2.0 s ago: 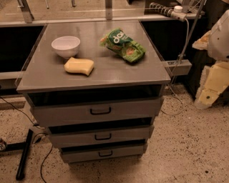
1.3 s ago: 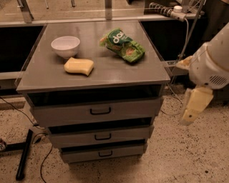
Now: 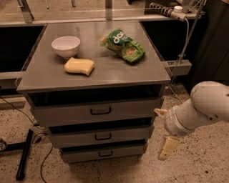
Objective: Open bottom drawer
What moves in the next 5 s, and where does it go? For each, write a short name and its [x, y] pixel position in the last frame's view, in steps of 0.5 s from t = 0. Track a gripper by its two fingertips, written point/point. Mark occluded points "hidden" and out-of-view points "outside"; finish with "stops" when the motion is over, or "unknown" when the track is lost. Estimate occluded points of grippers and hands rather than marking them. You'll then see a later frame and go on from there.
robot gripper: [155, 110]/[161, 159] [150, 116]/[157, 164] [143, 127]/[148, 171] [144, 131]/[146, 172] [145, 135]/[144, 173] [142, 136]/[143, 174] [138, 137]/[141, 173] [135, 139]/[140, 171] [134, 141]/[140, 171] [134, 141]/[140, 171] [132, 142]/[137, 171]

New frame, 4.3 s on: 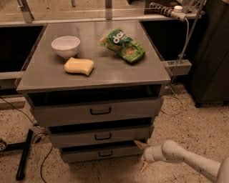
robot gripper: [134, 141]/[140, 172] [133, 142]/[138, 171] [132, 141]/[137, 170] [132, 141]/[136, 169] [132, 140]/[135, 168] [131, 141]/[132, 163] [130, 144]/[130, 155] [129, 148]/[130, 157] [130, 148]/[130, 157] [129, 147]/[130, 157] [131, 146]/[132, 163]

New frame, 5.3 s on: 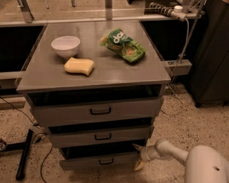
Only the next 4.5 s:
grey drawer with black handle: [104, 157] [104, 159] [104, 165] [104, 165] [104, 165] [104, 164] [104, 164] [105, 166] [105, 168] [105, 168]
robot gripper: [133, 144]/[135, 170] [135, 153]/[136, 172] [137, 165]/[137, 173] [137, 165]/[137, 173] [137, 165]/[137, 173] [135, 163]/[137, 176] [136, 157]/[143, 182] [136, 165]/[138, 180] [137, 171]/[139, 182] [137, 171]/[139, 181]

